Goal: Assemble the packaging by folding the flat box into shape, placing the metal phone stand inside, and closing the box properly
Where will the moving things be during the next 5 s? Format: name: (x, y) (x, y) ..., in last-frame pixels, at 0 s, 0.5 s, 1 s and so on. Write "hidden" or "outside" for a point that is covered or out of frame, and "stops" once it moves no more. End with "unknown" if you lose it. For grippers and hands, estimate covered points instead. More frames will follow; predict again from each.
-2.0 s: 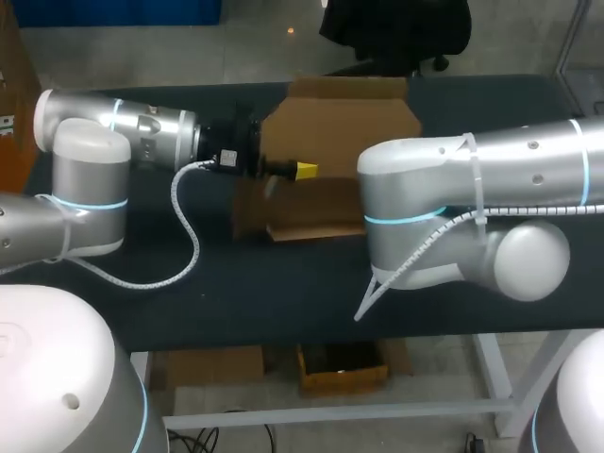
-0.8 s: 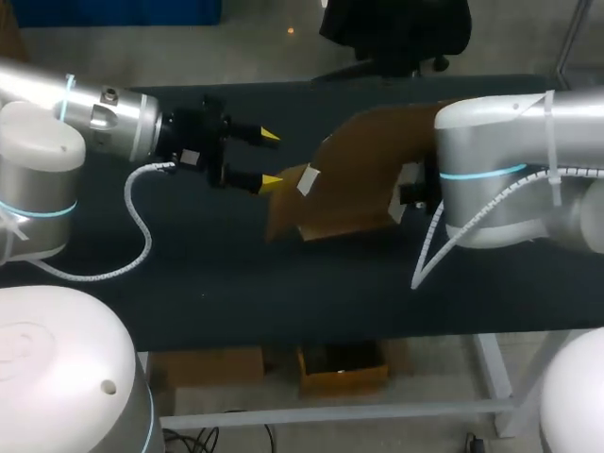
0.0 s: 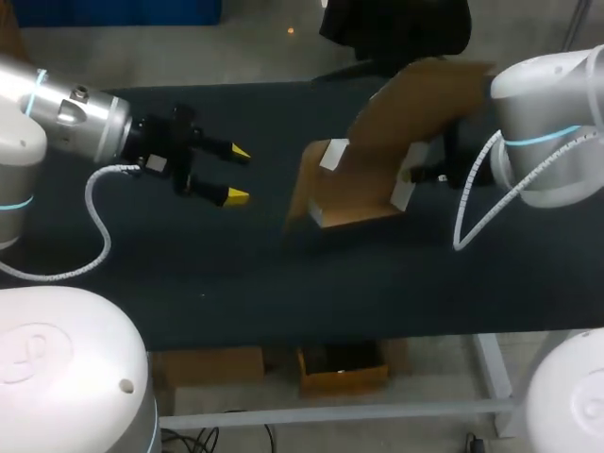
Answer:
brown cardboard box: (379, 144) (377, 131) (368, 134) (358, 136) (352, 139) (347, 156) (346, 176) (347, 186) (346, 195) (346, 203) (344, 205)
robot's right gripper: (412, 175) (412, 173) (428, 174) (426, 177) (422, 180) (414, 194) (421, 209) (418, 219) (418, 228) (418, 235) (415, 234)

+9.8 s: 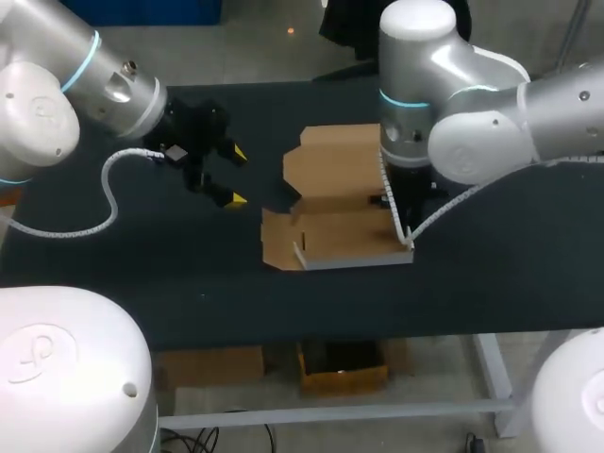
robot's left gripper: (238, 176) (238, 176) (239, 176) (239, 176) (239, 176) (242, 179) (244, 193) (251, 207) (251, 220) (263, 229) (270, 235)

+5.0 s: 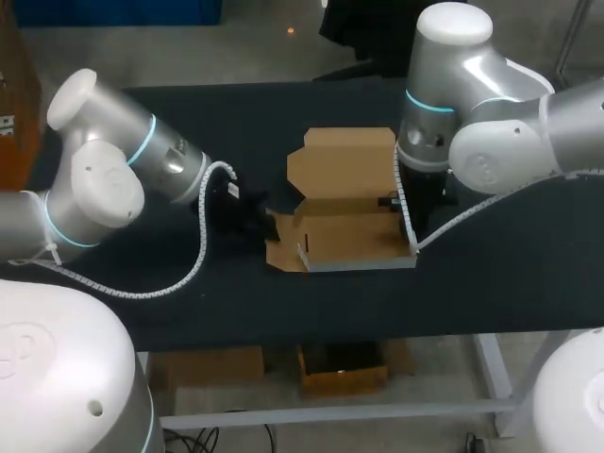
robot's left gripper: (270, 235) (278, 227) (294, 218) (292, 215) (272, 213) (252, 220) (253, 232) (262, 234) (275, 228) (285, 225) (295, 224)

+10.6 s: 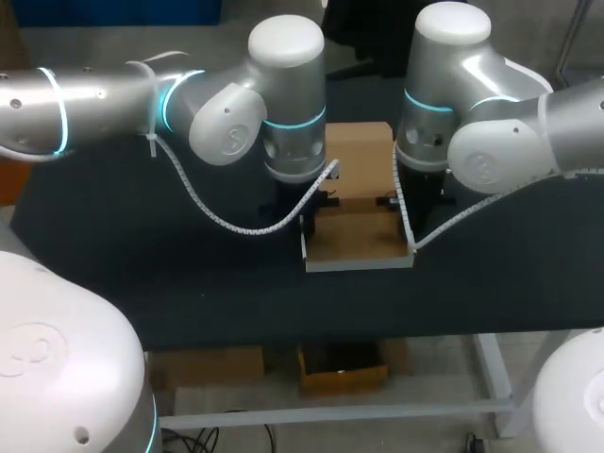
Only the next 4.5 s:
brown cardboard box: (350, 196) (347, 195) (346, 196) (343, 197) (339, 197) (335, 197) stops
robot's left gripper: (300, 233) (298, 233) (294, 232) (290, 232) (288, 234) (284, 233) stops
robot's right gripper: (413, 235) (413, 233) (417, 219) (442, 212) (460, 214) (464, 219) (480, 220) (487, 221) stops

